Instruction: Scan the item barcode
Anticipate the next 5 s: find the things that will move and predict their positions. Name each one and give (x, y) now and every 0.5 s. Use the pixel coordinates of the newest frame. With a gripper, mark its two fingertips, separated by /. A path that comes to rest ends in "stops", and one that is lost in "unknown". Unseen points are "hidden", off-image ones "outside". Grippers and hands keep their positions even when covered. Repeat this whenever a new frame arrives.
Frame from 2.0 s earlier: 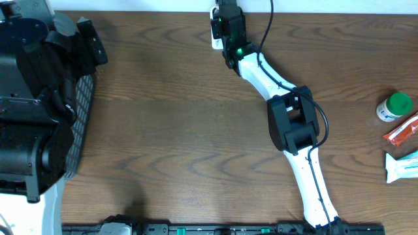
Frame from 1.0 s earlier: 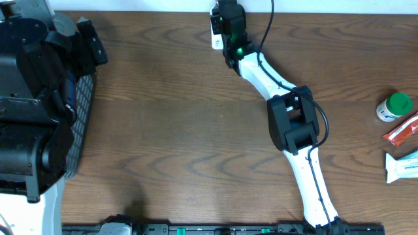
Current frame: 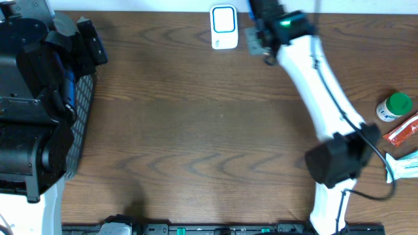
robot's right gripper: (262, 41)/(271, 39) (345, 86)/(356, 89) (348, 107)/(379, 120) (353, 49)/(386, 68) (384, 62)/outside (397, 143)/outside outside outside (382, 199)/outside (333, 143)/(386, 132) (303, 138)/(349, 123)

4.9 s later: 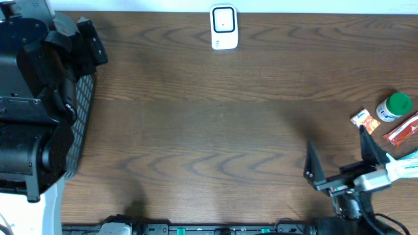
robot's left gripper: (27, 42)/(81, 25) (27, 42)/(81, 25) (27, 42)/(81, 25) (27, 42)/(81, 25) (27, 42)/(81, 25) (27, 42)/(81, 25) (3, 81)/(62, 61) (14, 123)/(64, 101) (70, 133)/(108, 120) (90, 138)/(124, 128) (97, 139)/(129, 130)
robot's right gripper: (308, 139)/(355, 124) (289, 135)/(328, 122) (281, 140)/(316, 128) stops

